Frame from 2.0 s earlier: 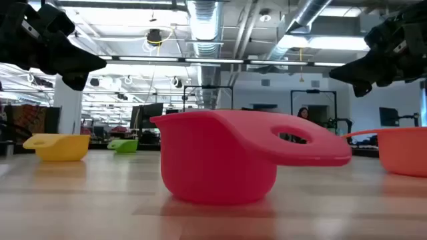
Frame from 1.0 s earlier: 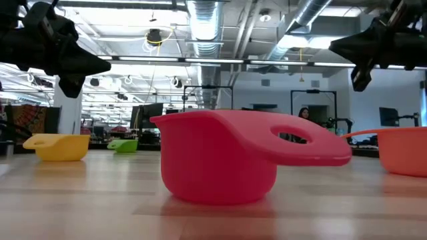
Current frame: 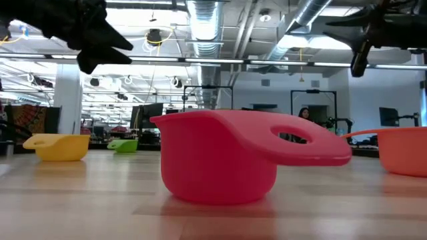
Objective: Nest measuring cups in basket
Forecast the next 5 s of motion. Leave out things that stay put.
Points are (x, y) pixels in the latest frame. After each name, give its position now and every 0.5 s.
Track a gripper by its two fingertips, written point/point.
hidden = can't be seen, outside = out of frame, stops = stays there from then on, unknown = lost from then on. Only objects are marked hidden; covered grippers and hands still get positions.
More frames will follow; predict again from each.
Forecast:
robot's left gripper: (133, 59)/(133, 47) (157, 54)/(159, 42) (190, 55)/(197, 41) (246, 58)/(257, 44) (283, 74)/(293, 59) (322, 87)/(331, 76) (343, 119)/(351, 116) (326, 120)/(341, 106) (335, 134)/(350, 114) (334, 137)/(348, 113) (332, 142)/(350, 115)
robot's right gripper: (323, 25)/(320, 36) (306, 19)/(306, 40) (313, 21)/(314, 40) (317, 17)/(316, 36) (321, 1)/(317, 26) outside/(315, 3) outside/(311, 10) outside outside stops

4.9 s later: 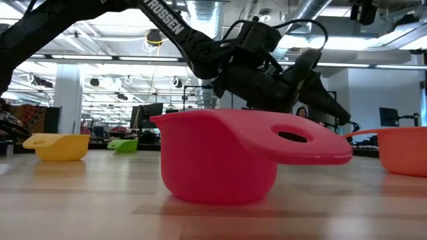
robot's left gripper: (333, 141)/(350, 115) (325, 155)/(347, 127) (333, 150)/(355, 118) (340, 142)/(358, 111) (345, 134)/(353, 120) (345, 132)/(350, 125) (337, 141)/(340, 137) (332, 143)/(342, 124) (346, 134)/(357, 122) (340, 135)/(352, 128) (346, 133)/(354, 131)
robot's right gripper: outside outside outside outside outside/(328, 3) (351, 28)/(352, 42) (374, 49)/(374, 61) (379, 43)/(379, 57) stops

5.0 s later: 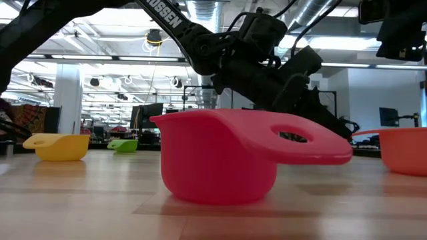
orange measuring cup: (410, 150) (410, 150) (410, 150) (408, 149) (396, 146) (375, 142) (345, 140) (315, 140) (290, 143) (278, 147) (278, 147)
robot's left gripper: (346, 133)/(354, 131) (341, 139)/(349, 138) (342, 138)/(349, 138) (342, 139)/(346, 139) (332, 146)/(336, 145) (301, 150)/(303, 149) (276, 140)/(277, 138) (242, 146)/(242, 145) (219, 129)/(218, 127) (198, 129)/(197, 128) (260, 95)/(268, 88)
robot's right gripper: (380, 42)/(380, 58) (379, 41)/(379, 57) (378, 41)/(379, 57) (378, 41)/(379, 57) (378, 41)/(379, 57) (377, 39)/(377, 55) (375, 37)/(374, 54) (375, 35)/(372, 52) (372, 31)/(368, 48) (372, 31)/(368, 49) (366, 33)/(364, 50)

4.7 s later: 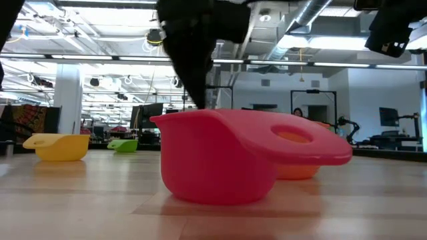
orange measuring cup: (278, 147) (278, 147) (275, 147) (261, 144) (229, 135) (191, 129) (175, 131) (171, 130) (168, 135) (165, 141) (163, 144)
robot's left gripper: (205, 110)/(205, 107) (264, 106)/(274, 100) (261, 126)/(273, 120) (257, 142)/(261, 141) (231, 136)/(232, 135) (180, 119)/(180, 119) (157, 123)/(159, 123) (139, 134)/(140, 134) (131, 144)/(132, 144) (132, 144)/(138, 144) (122, 139)/(140, 138)
robot's right gripper: (372, 30)/(367, 48) (365, 33)/(364, 50) (365, 35)/(364, 52) (365, 35)/(364, 51) (365, 35)/(363, 51) (362, 35)/(361, 52) (359, 37)/(357, 52) (350, 32)/(349, 48) stops

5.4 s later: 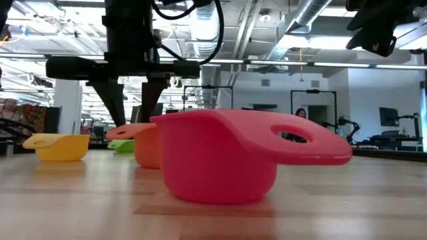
robot's left gripper: (126, 134)/(144, 134) (130, 96)/(148, 93) (141, 67)/(163, 56) (154, 62)/(181, 42) (164, 78)/(189, 60) (164, 80)/(189, 61) (175, 75)/(200, 55) (159, 87)/(182, 71) (178, 79)/(205, 56) (181, 94)/(207, 74) (167, 109)/(191, 93)
robot's right gripper: (348, 31)/(347, 50) (350, 28)/(348, 48) (340, 5)/(338, 29) outside/(333, 8) outside outside outside outside outside outside outside

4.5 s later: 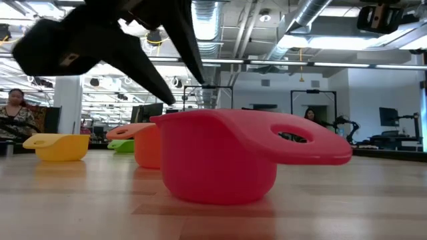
pink-red measuring cup: (235, 153) (235, 153) (235, 153) (235, 153) (235, 153) (227, 153) (191, 152) (180, 151) stops
robot's left gripper: (181, 94)/(207, 74) (167, 109)/(191, 93) (172, 63)/(195, 43) (192, 29)/(212, 7) (205, 67)/(229, 44) (195, 98)/(218, 81) (184, 129)/(208, 115) (179, 111)/(202, 97) (182, 106)/(203, 91) (190, 105)/(208, 89) (193, 105)/(207, 88)
robot's right gripper: outside outside outside outside outside outside/(331, 9) outside/(330, 8) outside/(330, 8) outside/(331, 7) outside/(330, 5) outside/(330, 2)

